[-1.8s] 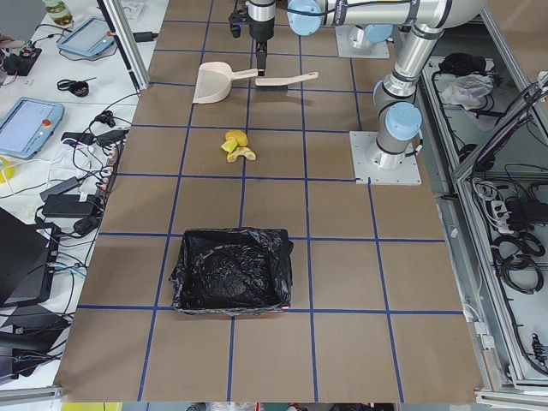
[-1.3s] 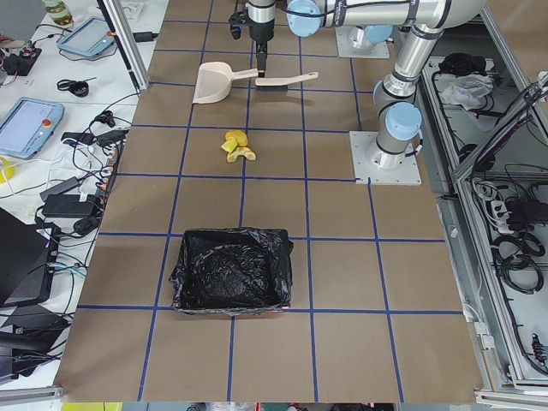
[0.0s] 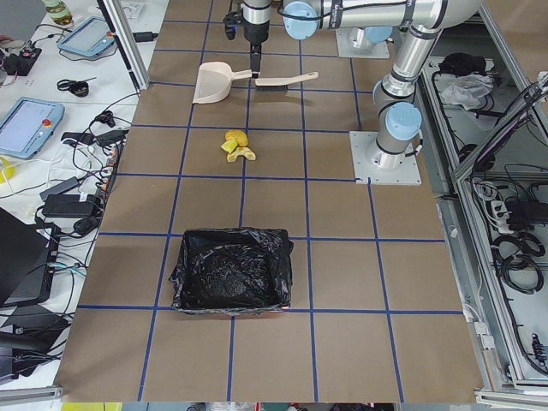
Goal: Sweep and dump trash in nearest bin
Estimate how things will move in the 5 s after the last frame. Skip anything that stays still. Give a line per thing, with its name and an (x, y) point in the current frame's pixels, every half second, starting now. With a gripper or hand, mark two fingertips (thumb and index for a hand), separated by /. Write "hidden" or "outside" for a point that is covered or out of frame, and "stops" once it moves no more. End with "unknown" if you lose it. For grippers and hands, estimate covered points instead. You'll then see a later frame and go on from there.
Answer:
robot's left gripper: (255, 78)/(255, 61) (254, 79)/(254, 62) (254, 77)/(254, 60) (254, 77)/(254, 60) (250, 81)/(250, 63) (241, 80)/(242, 63) (236, 74)/(238, 58) (237, 72)/(240, 57) (245, 74)/(249, 60) (249, 79)/(252, 66) (251, 77)/(252, 72)
robot's right gripper: outside outside (274, 22)/(274, 10) (283, 44)/(282, 32) (291, 61)/(289, 49) (295, 77)/(293, 64) (302, 83)/(299, 71) (303, 84)/(301, 75) stops

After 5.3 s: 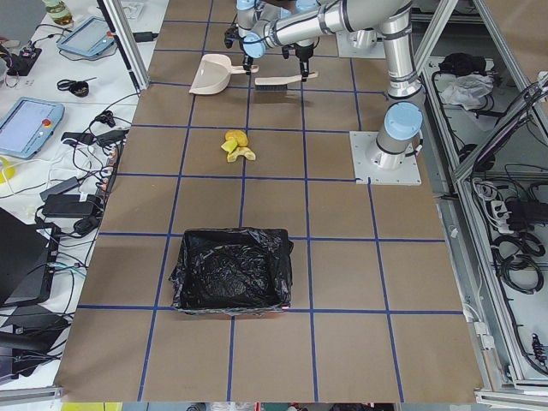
beige dustpan: (216, 74) (194, 71) (193, 100) (196, 133) (202, 158) (213, 169) (224, 180) stops
beige hand brush with black bristles: (283, 81) (282, 78) (283, 80) (284, 82) (283, 88) (277, 102) (271, 116) (268, 124) (265, 130) (263, 135) (259, 138)
robot's left gripper: (249, 75)/(250, 70) (229, 74)/(232, 69) (215, 99)/(220, 94) (216, 141)/(223, 136) (226, 184)/(235, 181) (221, 200)/(231, 200) (220, 208)/(229, 209) (221, 213)/(230, 213) (221, 214)/(230, 214) (220, 215)/(229, 215) (219, 218)/(229, 218)
robot's right gripper: (303, 82)/(302, 78) (303, 81)/(303, 77) (300, 83)/(302, 80) (299, 87)/(303, 84) (296, 96)/(300, 93) (290, 116)/(294, 113) (285, 132)/(290, 129) (282, 138)/(287, 135) (283, 141)/(287, 138) stops

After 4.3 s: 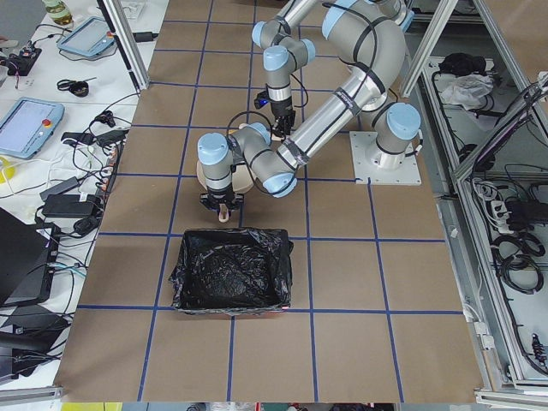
beige hand brush with black bristles: (264, 134) (260, 137) (257, 140) (254, 143) (249, 132) (241, 123) (226, 124) (210, 124) (210, 133) (215, 145) (224, 148)
orange-yellow bread roll: hidden hidden hidden (193, 156) (190, 154) (188, 153) (189, 153) (190, 153) (192, 160) (193, 169) (196, 174)
yellow sponge piece: hidden hidden hidden (208, 176) (208, 177) (208, 179) (206, 183) (203, 187) stops
robot's left gripper: (221, 214)/(230, 214) (219, 217)/(229, 218) (219, 218)/(229, 218) (219, 218)/(229, 218) (220, 218)/(229, 218) (221, 221)/(231, 221) (223, 223)/(232, 223) (225, 226)/(235, 224) stops
robot's right gripper: (284, 143)/(287, 140) (285, 144)/(286, 140) (280, 146)/(279, 143) (271, 144)/(269, 141) (275, 137)/(276, 134) (260, 121)/(262, 118) (226, 113)/(230, 110) (225, 125)/(228, 122) (232, 131)/(233, 127) (238, 134)/(237, 131) (258, 146)/(254, 144)

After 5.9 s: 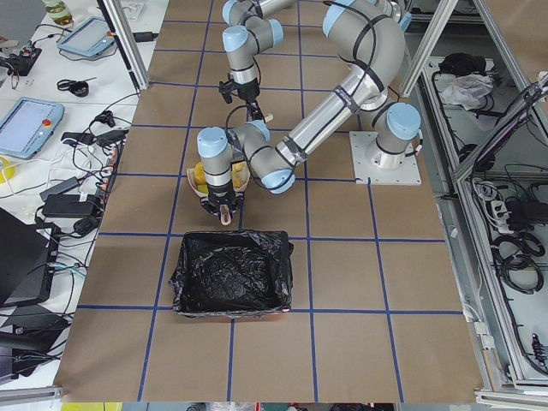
beige dustpan: (218, 184) (218, 175) (221, 177) (231, 202) (240, 226) (252, 252) (264, 279) (257, 286) (247, 290) (237, 293) (230, 291)
beige hand brush with black bristles: (246, 134) (250, 107) (256, 88) (267, 84) (277, 80) (281, 79) (283, 80) stops
orange-yellow bread roll: (201, 174) (202, 164) (205, 166) (212, 195) (220, 225) (232, 254) (244, 283) (239, 279) (230, 270) (222, 260) (222, 257)
yellow sponge piece: (206, 187) (208, 179) (213, 183) (226, 213) (239, 242) (253, 269) (267, 297) (258, 293) (246, 285) (233, 276) (227, 271)
pale curved croissant: (237, 176) (238, 167) (241, 167) (248, 186) (256, 205) (265, 228) (274, 252) (268, 259) (260, 262) (253, 265) (251, 264)
robot's left gripper: (221, 217)/(231, 216) (224, 205)/(233, 204) (230, 207)/(240, 204) (246, 228)/(256, 223) (278, 268)/(287, 261) (307, 303)/(315, 294) (318, 321)/(325, 310) (302, 316)/(310, 307) (284, 313)/(294, 303) (276, 309)/(287, 301) (274, 312)/(285, 304)
robot's right gripper: (258, 127)/(256, 124) (264, 102)/(264, 98) (284, 83)/(284, 78) (298, 78)/(298, 74) (300, 79)/(300, 75) (301, 79)/(301, 75) (304, 80)/(304, 76) stops

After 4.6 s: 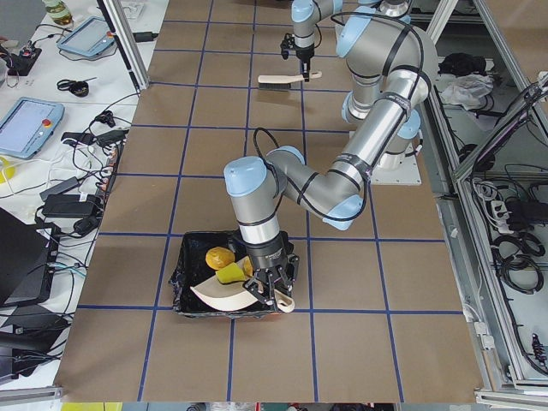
beige dustpan: (235, 294) (228, 290) (222, 286) (216, 282) (209, 268) (203, 252) (191, 225) (174, 182) (163, 142) (182, 115) (201, 89)
yellow sponge piece: (230, 274) (226, 270) (223, 266) (219, 262) (221, 275) (223, 289) (224, 297) stops
pale curved croissant: (251, 265) (251, 264) (251, 263) (251, 261) (251, 259) (252, 256) stops
robot's left gripper: (276, 310)/(287, 302) (273, 312)/(285, 304) (248, 304)/(261, 300) (236, 299)/(250, 296) (222, 289)/(237, 289) (215, 277)/(230, 278) (206, 234)/(220, 234) (198, 196)/(210, 194) (204, 162)/(211, 156) (223, 112)/(225, 106) (242, 83)/(243, 77)
robot's right gripper: (306, 81)/(306, 77) (306, 82)/(306, 77) (305, 83)/(305, 76) (302, 82)/(302, 75) (283, 63)/(283, 54) (270, 29)/(270, 17) (270, 19)/(270, 6) outside outside outside outside

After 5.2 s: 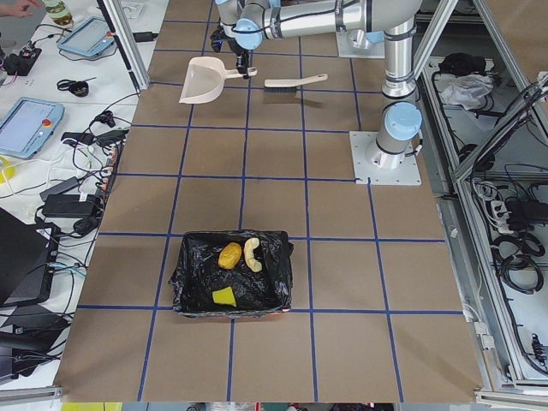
beige dustpan: (208, 80) (225, 73) (225, 71) (224, 74) (224, 77) stops
human hand: (32, 15)/(40, 6) outside (88, 14)/(98, 6) stops
robot's left gripper: (249, 78)/(249, 72) (262, 70)/(262, 65) (260, 71)/(261, 66) (258, 76)/(259, 71) (258, 78)/(260, 73) (258, 78)/(259, 73) (259, 79)/(260, 74) (259, 80)/(261, 70) (249, 73)/(251, 59) (231, 73)/(231, 56) (235, 73)/(237, 55)

